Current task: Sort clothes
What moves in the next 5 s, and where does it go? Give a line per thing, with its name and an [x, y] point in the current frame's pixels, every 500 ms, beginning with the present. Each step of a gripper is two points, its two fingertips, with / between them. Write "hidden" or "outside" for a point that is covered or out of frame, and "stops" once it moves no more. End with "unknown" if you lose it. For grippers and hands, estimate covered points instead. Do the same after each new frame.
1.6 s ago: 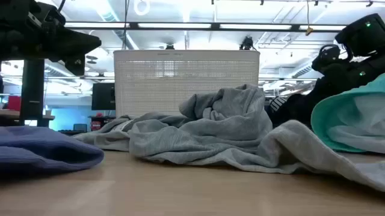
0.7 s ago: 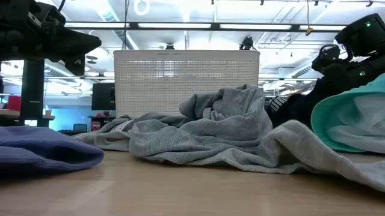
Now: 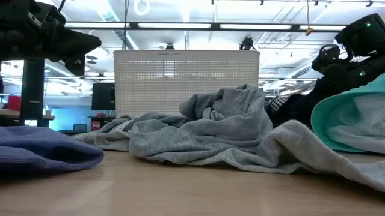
robot's left gripper: [100, 43]/[99, 40] [100, 43]/[99, 40] [100, 43]/[99, 40] [98, 27]/[96, 24] outside [121, 0]/outside [74, 21]/[73, 16] [40, 84]/[39, 82] [0, 114]/outside outside [39, 42]/[39, 42]

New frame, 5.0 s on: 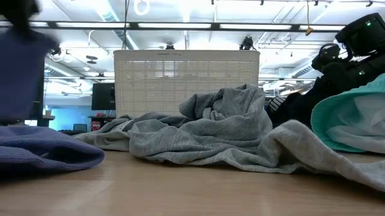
purple sock: [19, 75] [96, 54] [172, 34] hidden hidden hidden hidden hidden hidden hidden hidden
gray sock: [113, 138] [113, 138] [113, 138] [113, 138] [113, 138] [113, 138] [113, 138] [115, 139] [111, 96] [190, 32] hidden
robot's left gripper: [39, 42]/[39, 42] outside [169, 18]/[171, 16] [152, 14]/[154, 10] [115, 11]/[116, 3] [88, 107]/[85, 103] [82, 130]/[78, 129] [76, 153]/[75, 153] [115, 58]/[115, 58] outside [172, 6]/[172, 6]

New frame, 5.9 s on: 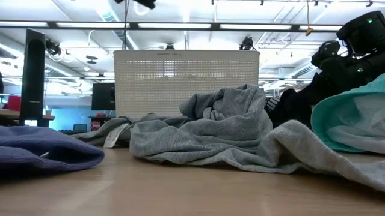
purple sock: [43, 150] [50, 140] [56, 130] [61, 122] hidden hidden hidden hidden hidden hidden hidden
robot's left gripper: [155, 9]/[156, 3] [117, 28]/[111, 15] [52, 145]/[28, 147] [119, 50]/[119, 50] outside [171, 22]/[173, 21] [164, 18]/[166, 14] outside [112, 44]/[110, 35] [104, 81]/[103, 75] [111, 83]/[111, 78]
robot's right gripper: [289, 100]/[290, 102] [289, 100]/[290, 102] [289, 100]/[290, 102] [289, 100]/[290, 103] [289, 100]/[290, 102] [289, 100]/[290, 102] [288, 98]/[289, 100] [287, 96]/[288, 99] [288, 78]/[286, 84] [308, 41]/[300, 48] [307, 60]/[295, 66]

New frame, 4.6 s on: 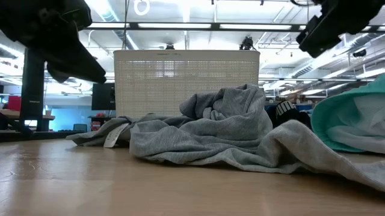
gray sock: [303, 155] [304, 155] [307, 147] [301, 93] [252, 68] [203, 44] hidden hidden hidden hidden hidden
teal shorts with white lining: [355, 119] [355, 119] [355, 119] [355, 119] [355, 119] [355, 119] [355, 119] [355, 119] [355, 119] [340, 127] [302, 109]
robot's left gripper: [105, 80]/[105, 74] [111, 83]/[111, 78] [113, 78]/[113, 72] [116, 77]/[116, 71] [119, 89]/[118, 83] [122, 90]/[120, 86] [157, 67]/[156, 62] [168, 69]/[169, 65] [171, 67]/[171, 62] [171, 66]/[171, 61] [170, 65]/[169, 59]
robot's right gripper: [310, 43]/[302, 50] [304, 70]/[292, 75] [289, 165]/[276, 159] [245, 47]/[245, 47] [197, 2]/[197, 2] [198, 31]/[199, 31] [218, 45]/[222, 48] [282, 24]/[284, 32] [382, 74]/[378, 78] [353, 148]/[350, 150] [284, 88]/[284, 88]

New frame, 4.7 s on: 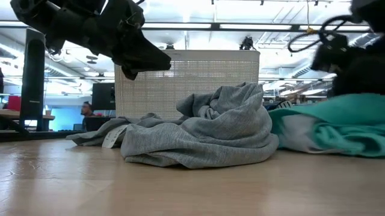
teal shorts with white lining: [330, 127] [278, 92] [227, 58] [182, 36] hidden hidden hidden hidden hidden hidden hidden
large gray garment with tag: [194, 131] [192, 131] [191, 131] [189, 131] [189, 131] [189, 131] [190, 131] [194, 129] [208, 111] [222, 94] [224, 88]
robot's left gripper: [170, 66]/[170, 60] [169, 66]/[169, 60] [169, 66]/[169, 60] [168, 71]/[167, 65] [167, 72]/[167, 66] [167, 72]/[166, 66] [184, 77]/[182, 71] [224, 130]/[224, 132] [244, 79]/[244, 79] outside outside
robot's right gripper: [312, 129]/[312, 129] [254, 25]/[254, 25] outside outside [211, 27]/[216, 30] outside outside [320, 15]/[323, 23] [318, 107]/[323, 111] [305, 99]/[307, 103] [298, 91]/[300, 96]

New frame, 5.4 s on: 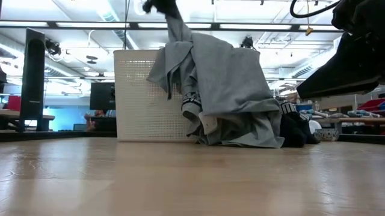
large gray garment with tag: [220, 90] [220, 92] [220, 92] [221, 92] [225, 91] [235, 75] [233, 46] [224, 56] [216, 75] [213, 82] [213, 82]
robot's left gripper: [181, 17]/[182, 17] [182, 30]/[186, 27] [192, 28]/[194, 24] [189, 79]/[194, 74] [216, 106]/[224, 102] [264, 28]/[264, 28] outside [194, 18]/[194, 18] [180, 82]/[180, 82] [183, 92]/[184, 92] [208, 56]/[211, 52]
robot's right gripper: [299, 92]/[301, 96] [300, 94]/[302, 98] [303, 99]/[304, 102] [304, 98]/[304, 101] [302, 97]/[303, 100] [302, 97]/[303, 100] [303, 97]/[303, 100] [304, 99]/[305, 102] stops

